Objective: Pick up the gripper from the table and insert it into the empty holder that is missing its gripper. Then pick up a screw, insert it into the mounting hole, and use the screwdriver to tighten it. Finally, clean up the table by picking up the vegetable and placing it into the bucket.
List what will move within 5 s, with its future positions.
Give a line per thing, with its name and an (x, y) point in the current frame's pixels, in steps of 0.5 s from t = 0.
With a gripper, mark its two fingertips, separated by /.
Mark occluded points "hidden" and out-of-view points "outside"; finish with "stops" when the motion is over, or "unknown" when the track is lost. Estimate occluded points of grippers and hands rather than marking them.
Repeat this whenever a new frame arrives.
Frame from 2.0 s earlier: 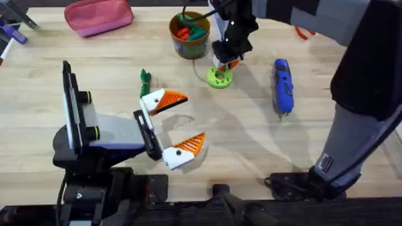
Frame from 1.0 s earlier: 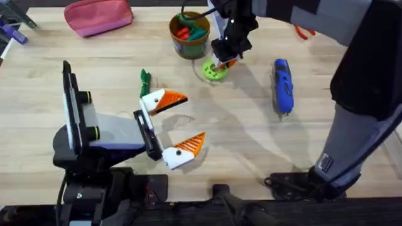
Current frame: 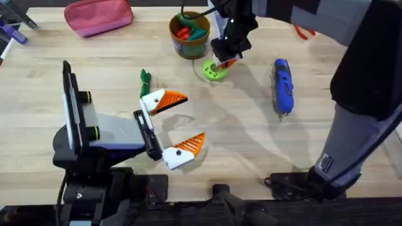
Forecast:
small black screw: (224, 67) (224, 65) (225, 64) (227, 48) (229, 33) hidden hidden hidden hidden hidden hidden
right gripper: (218, 67)/(225, 67) (220, 66)/(226, 66) (222, 64)/(227, 65) (224, 48)/(229, 49) (229, 31)/(235, 32) (216, 46)/(221, 47) (190, 76)/(194, 77) (174, 84)/(178, 85) (161, 90)/(165, 91) stops

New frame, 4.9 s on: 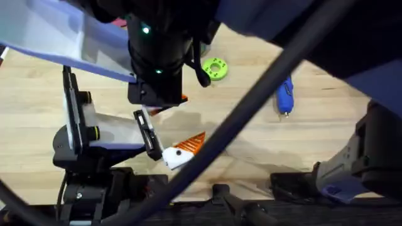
right gripper: (158, 91)/(163, 92) (157, 94)/(161, 94) (156, 95)/(161, 95) (156, 96)/(160, 96) (155, 96)/(160, 97) (155, 97)/(160, 98) (155, 98)/(159, 99) (155, 98)/(159, 99) (155, 102)/(161, 93) (155, 107)/(164, 82) (155, 112)/(167, 71)

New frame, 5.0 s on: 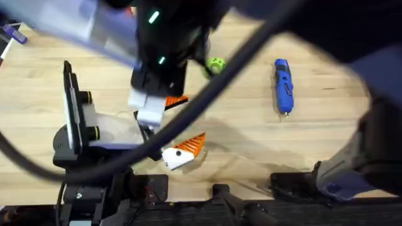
small black screw: hidden hidden (156, 100) (156, 100) (156, 100) (160, 108) (164, 118) stops
left gripper: (188, 99)/(205, 132) (188, 99)/(205, 132) (188, 99)/(205, 132) (188, 99)/(205, 132) (188, 99)/(205, 132) (192, 105)/(202, 125) (196, 114)/(197, 116) stops
right gripper: (155, 112)/(167, 71) (209, 92)/(241, 69) (273, 83)/(323, 82) (279, 83)/(327, 85) (285, 82)/(331, 87) (287, 82)/(333, 88) (286, 81)/(331, 87) (281, 77)/(324, 83) (277, 74)/(317, 80) (272, 73)/(310, 78) (269, 75)/(305, 79)

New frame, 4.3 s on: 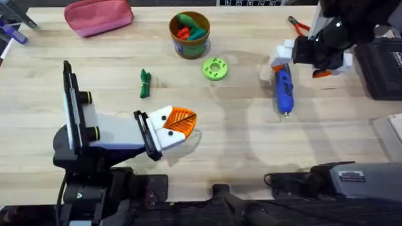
blue electric screwdriver: (283, 87) (283, 87) (283, 87) (283, 87) (283, 86) (283, 86) (290, 69) (281, 40) (233, 32) (185, 24) (154, 24)
right gripper: (274, 72)/(313, 78) (270, 74)/(307, 79) (267, 77)/(301, 80) (264, 80)/(298, 81) (270, 82)/(295, 84) (275, 83)/(294, 84) (282, 63)/(301, 66) (271, 29)/(288, 34) (219, 18)/(228, 21) (168, 7)/(169, 8) (135, 0)/(129, 5)

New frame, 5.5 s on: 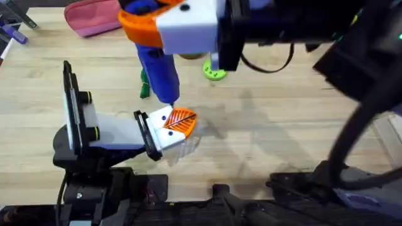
blue electric screwdriver: (150, 38) (150, 40) (141, 45) (132, 49) (124, 52) (124, 55) (125, 56) (125, 57) (126, 59) (126, 61) (127, 63)
right gripper: (129, 1)/(120, 16) (134, 15)/(126, 29) (129, 34)/(121, 47) (121, 42)/(113, 57) (116, 51)/(108, 65) (117, 52)/(109, 67) (117, 54)/(110, 69) (117, 55)/(111, 70) (117, 57)/(112, 72) (118, 59)/(113, 74) (119, 61)/(114, 77)

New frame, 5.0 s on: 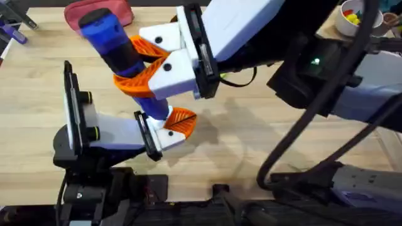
blue electric screwdriver: (127, 63) (132, 47) (146, 33) (243, 14) (294, 33) (282, 57) (273, 68) stops
right gripper: (119, 61)/(114, 77) (118, 36)/(110, 51) (132, 16)/(123, 32) (227, 4)/(223, 5) (285, 23)/(275, 31) (274, 49)/(267, 62) (268, 55)/(259, 82) (274, 41)/(257, 75) (286, 22)/(257, 53) (294, 14)/(259, 40) (303, 30)/(270, 55)

